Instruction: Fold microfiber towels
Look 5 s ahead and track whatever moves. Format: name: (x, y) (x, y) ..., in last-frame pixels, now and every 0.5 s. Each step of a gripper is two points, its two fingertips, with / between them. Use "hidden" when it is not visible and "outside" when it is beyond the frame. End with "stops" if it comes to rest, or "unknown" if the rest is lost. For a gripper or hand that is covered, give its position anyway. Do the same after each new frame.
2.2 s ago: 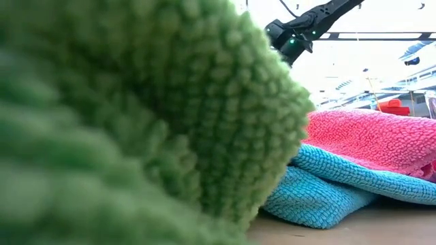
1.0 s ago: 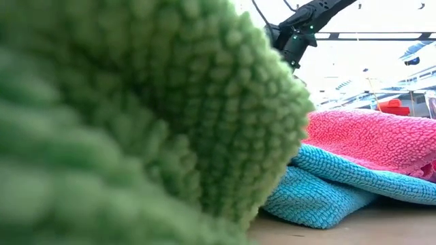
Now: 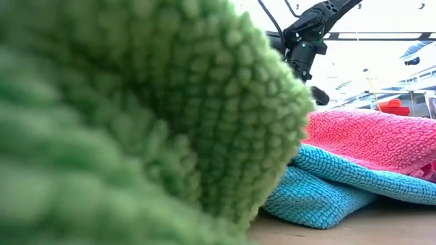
robot's left gripper: (169, 111)/(169, 111) (162, 124)/(162, 124) (162, 132)/(162, 132) (163, 143)/(160, 145) (166, 144)/(160, 148) (165, 146)/(162, 149) (167, 147)/(163, 150) (170, 148)/(164, 151) (166, 148)/(164, 149) (160, 148)/(160, 149) (159, 146)/(159, 147)
robot's right gripper: (275, 131)/(275, 130) (277, 133)/(276, 133) (281, 134)/(281, 134) (287, 139)/(281, 139) (281, 137)/(276, 137) (280, 135)/(275, 135) (269, 130)/(264, 130) (269, 130)/(264, 130) (269, 130)/(264, 130) (270, 133)/(261, 130) (272, 147)/(263, 144)

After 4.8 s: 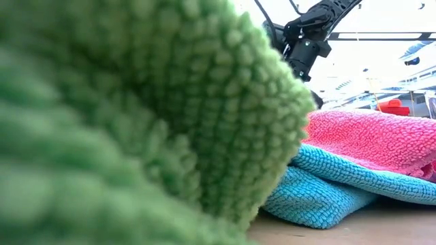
robot's left gripper: (159, 147)/(158, 148) (155, 144)/(153, 146) (155, 144)/(154, 145) (155, 144)/(154, 145) (155, 145)/(155, 145) (156, 145)/(155, 145) (157, 144)/(157, 145) (161, 134)/(161, 135) (171, 119)/(171, 119) (186, 108)/(186, 109) (186, 104)/(186, 105)
robot's right gripper: (268, 136)/(260, 133) (285, 152)/(274, 149) (292, 154)/(281, 150) (291, 163)/(284, 160) (290, 158)/(287, 156) (282, 155)/(279, 154) (282, 156)/(280, 156) (274, 138)/(273, 137) (273, 103)/(273, 103) (277, 113)/(277, 113) (271, 106)/(271, 105)

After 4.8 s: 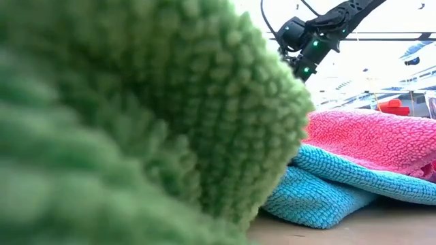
robot's left gripper: (184, 109)/(184, 110) (190, 103)/(190, 104) (187, 118)/(187, 118) (179, 129)/(179, 130) (168, 136)/(167, 136) (166, 138)/(165, 139) (165, 139)/(164, 139) (159, 140)/(158, 140) (156, 141)/(155, 141) (158, 140)/(154, 141) (161, 134)/(158, 134)
robot's right gripper: (272, 107)/(272, 107) (272, 108)/(272, 108) (272, 124)/(272, 124) (268, 125)/(268, 125) (275, 128)/(275, 128) (277, 130)/(277, 130) (282, 139)/(282, 139) (280, 137)/(279, 137) (280, 136)/(279, 136) (288, 139)/(279, 137) (287, 139)/(278, 137)

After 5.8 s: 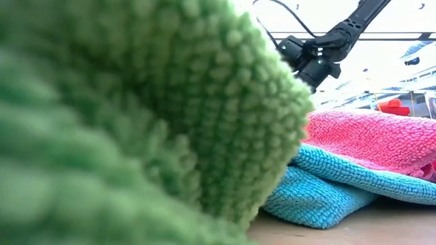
robot's left gripper: (180, 142)/(180, 143) (159, 158)/(158, 158) (162, 152)/(161, 153) (149, 151)/(145, 154) (152, 146)/(148, 149) (166, 150)/(166, 152) (155, 146)/(155, 148) (157, 141)/(155, 142) (161, 139)/(159, 140) (170, 140)/(167, 140) (190, 135)/(183, 137)
robot's right gripper: (262, 131)/(261, 130) (274, 143)/(275, 142) (267, 139)/(266, 138) (263, 136)/(262, 135) (265, 137)/(263, 136) (265, 137)/(263, 137) (265, 139)/(265, 139) (269, 164)/(266, 162) (290, 154)/(294, 150) (275, 134)/(277, 132) (274, 135)/(276, 133)

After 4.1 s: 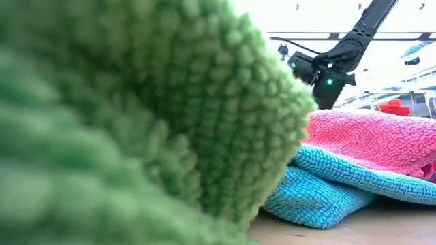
robot's left gripper: (164, 139)/(163, 140) (174, 139)/(170, 140) (190, 137)/(182, 140) (186, 156)/(180, 160) (228, 144)/(225, 146) (183, 143)/(181, 146) (170, 160)/(167, 161) (201, 136)/(199, 139) (168, 159)/(166, 160) (212, 157)/(210, 158) (191, 153)/(187, 155)
robot's right gripper: (290, 150)/(294, 146) (276, 136)/(278, 134) (273, 135)/(275, 133) (269, 131)/(270, 129) (268, 130)/(269, 129) (266, 128)/(267, 127) (266, 128)/(267, 127) (261, 123)/(261, 123) (262, 122)/(261, 122) (265, 125)/(264, 125) (273, 125)/(268, 126)

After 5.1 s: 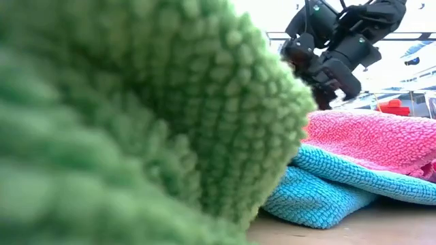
blue microfiber towel: (335, 186) (326, 195) stops
robot's left gripper: (196, 151)/(191, 154) (210, 147)/(203, 151) (222, 146)/(213, 153) (196, 153)/(187, 156) (197, 138)/(192, 141) (189, 140)/(184, 142) (189, 126)/(185, 127) (194, 125)/(190, 126) (201, 123)/(197, 125) stops
robot's right gripper: (279, 133)/(272, 134) (319, 147)/(303, 149) (288, 117)/(280, 117) (266, 125)/(261, 124) (250, 158)/(245, 153) (261, 172)/(257, 168) (259, 154)/(259, 154) (258, 134)/(258, 134) (249, 131)/(249, 131) (243, 136)/(243, 136) (240, 150)/(240, 150)

